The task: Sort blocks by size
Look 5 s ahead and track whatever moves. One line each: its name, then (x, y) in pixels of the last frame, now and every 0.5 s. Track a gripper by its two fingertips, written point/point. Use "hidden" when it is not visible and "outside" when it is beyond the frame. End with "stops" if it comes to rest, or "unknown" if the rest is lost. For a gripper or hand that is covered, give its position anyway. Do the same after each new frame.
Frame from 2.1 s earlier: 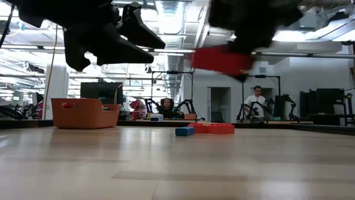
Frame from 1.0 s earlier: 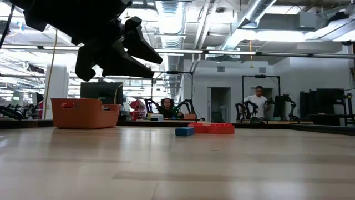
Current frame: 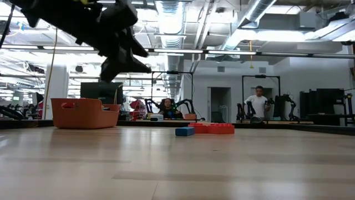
robot's left gripper: (149, 56)/(150, 70) (126, 44)/(131, 54) (120, 46)/(124, 52) (124, 48)/(127, 53) (131, 57)/(133, 55) (159, 95)/(163, 93) (164, 105)/(165, 106) (159, 109)/(159, 110) (158, 110)/(158, 111) stops

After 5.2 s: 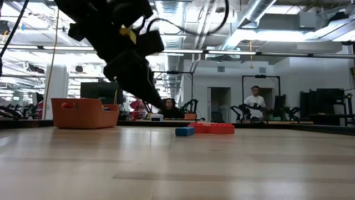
large red toy brick: hidden hidden hidden (204, 5) (202, 9) (173, 41) (116, 79) (99, 101) hidden hidden hidden
robot's left gripper: (160, 108)/(159, 110) (190, 64)/(180, 74) (200, 6)/(195, 29) outside/(202, 13) outside/(206, 4) (188, 45)/(187, 47) (115, 67)/(115, 69) (96, 96)/(97, 98) (104, 88)/(108, 92) (153, 87)/(156, 85) (167, 105)/(169, 106)
robot's right gripper: outside (284, 24)/(277, 36) outside/(216, 14) outside/(206, 15) outside/(201, 17) (243, 31)/(241, 46) (244, 77)/(248, 77) (228, 74)/(230, 74) (225, 80)/(226, 80) (223, 93)/(224, 90) (229, 107)/(226, 103)

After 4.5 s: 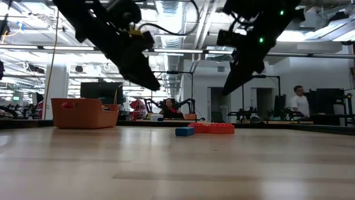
large red toy brick: (221, 129) (221, 129) (221, 129) (221, 129) (226, 129) (219, 94) (212, 69) (206, 52) (192, 47) (145, 63) (98, 79)
robot's left gripper: (153, 87)/(156, 85) (167, 105)/(169, 106) (164, 107)/(165, 109) (161, 109)/(162, 111) (156, 113)/(156, 115) (176, 99)/(172, 104) (196, 59)/(193, 71) (206, 44)/(199, 60) (206, 46)/(204, 52) (180, 56)/(178, 60) (89, 70)/(91, 73)
robot's right gripper: (223, 93)/(224, 90) (229, 107)/(226, 103) (223, 106)/(219, 103) (223, 127)/(216, 122) (232, 139)/(224, 134) (219, 105)/(215, 107) (209, 63)/(205, 74) (202, 50)/(199, 63) (197, 33)/(192, 50) (236, 54)/(232, 70) (223, 69)/(223, 76)

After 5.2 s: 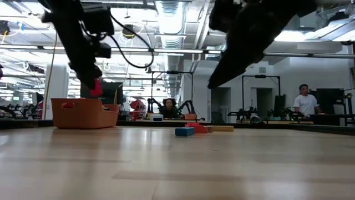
large red toy brick: (95, 87) (97, 95) (90, 100) stops
small red toy brick: (196, 128) (196, 128) (196, 128) (197, 128) (197, 128) (207, 120) (247, 88) hidden hidden hidden hidden
robot's left gripper: (90, 81)/(91, 84) (96, 94)/(98, 95) (109, 90)/(112, 92) (140, 87)/(140, 88) (139, 92)/(140, 93) (137, 93)/(137, 95) (132, 95)/(132, 99) (134, 93)/(135, 95) (136, 92)/(135, 92) (141, 88)/(141, 88) (134, 93)/(133, 94)
robot's right gripper: (213, 81)/(211, 86) (212, 79)/(211, 85) (205, 90)/(207, 92) (194, 115)/(194, 112) (195, 126)/(193, 123) (199, 133)/(197, 131) (266, 76)/(260, 84) outside outside (263, 60)/(265, 60) (223, 105)/(226, 104)

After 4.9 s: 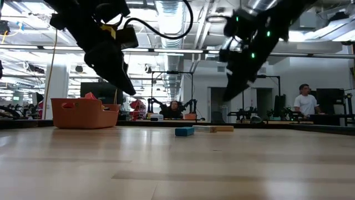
yellow wooden block: (221, 128) (221, 128) (225, 112) (236, 72) (239, 39) (209, 35) (178, 37) (156, 40) (126, 65) (100, 88) (105, 94)
robot's left gripper: (136, 93)/(134, 93) (135, 93)/(134, 95) (134, 95)/(132, 96) (143, 86)/(138, 89) (153, 70)/(147, 75) (166, 38)/(158, 47) (166, 28)/(155, 42) (160, 34)/(157, 38) (133, 66)/(132, 69) (96, 76)/(96, 77) (102, 91)/(102, 92)
robot's right gripper: (223, 98)/(227, 97) (218, 126)/(219, 123) (221, 135)/(221, 133) (220, 104)/(220, 104) (241, 36)/(239, 43) (210, 34)/(207, 44) (166, 26)/(164, 39) (155, 30)/(154, 43) (200, 53)/(197, 67) (195, 61)/(195, 70) (197, 57)/(195, 67)

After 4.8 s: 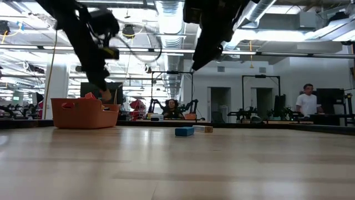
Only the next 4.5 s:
blue wooden block: (185, 132) (185, 132) (185, 132) (184, 132) (181, 131) (181, 123) (173, 93) (157, 63) (154, 59) (145, 58)
robot's left gripper: (107, 84)/(107, 85) (105, 94)/(107, 96) (121, 85)/(125, 87) (125, 75)/(127, 77) (116, 74)/(118, 76) (115, 75)/(116, 77) (133, 78)/(129, 84) (141, 54)/(134, 65) (154, 54)/(147, 67) (157, 64)/(156, 66)
robot's right gripper: (195, 60)/(194, 69) (197, 63)/(195, 71) (196, 89)/(191, 91) (190, 119)/(179, 114) (196, 136)/(184, 131) (189, 135)/(182, 131) (189, 95)/(186, 97) (162, 61)/(161, 67) (158, 54)/(158, 63) (168, 59)/(167, 70)

